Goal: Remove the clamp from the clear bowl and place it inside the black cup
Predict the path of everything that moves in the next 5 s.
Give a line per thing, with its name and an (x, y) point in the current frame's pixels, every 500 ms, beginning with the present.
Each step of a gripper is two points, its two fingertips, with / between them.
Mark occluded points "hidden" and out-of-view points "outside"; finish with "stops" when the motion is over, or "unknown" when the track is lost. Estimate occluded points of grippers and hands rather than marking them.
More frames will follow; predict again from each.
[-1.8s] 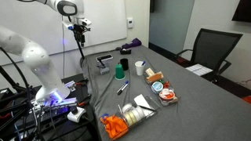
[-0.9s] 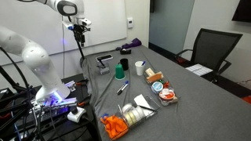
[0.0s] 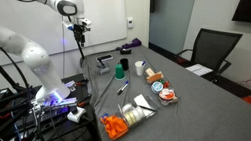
gripper: (83, 46)/(79, 42) (83, 46)/(79, 42) (86, 47)/(83, 42) (90, 49)/(89, 44) (94, 52)/(94, 46) (96, 55)/(96, 49) (99, 55)/(100, 49) (99, 56)/(100, 50) (100, 55)/(101, 49) (100, 56)/(101, 50) (98, 59)/(100, 52)

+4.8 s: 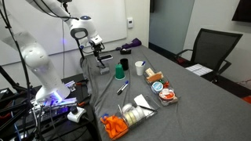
gripper: (99, 58)/(100, 51) (98, 60)/(100, 54) (98, 61)/(100, 55) (99, 61)/(100, 56) (99, 62)/(101, 58) (99, 60)/(100, 59) (100, 58)/(100, 58) (100, 58)/(100, 58) (100, 56)/(100, 56) stops

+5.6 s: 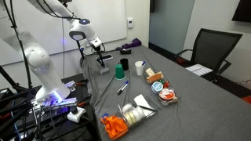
black clamp: (101, 62) (103, 60) (105, 55) (107, 50) (109, 47) (115, 50) (121, 54) (122, 56) (123, 58) stops
gripper: (100, 55)/(100, 55) (102, 53)/(102, 52) (102, 48)/(102, 48) (103, 39)/(103, 38) (110, 39)/(110, 38) (117, 41)/(118, 41) (121, 45)/(121, 44) (122, 48)/(123, 48) (124, 51)/(124, 51) (124, 53)/(125, 51) (120, 48)/(123, 42)

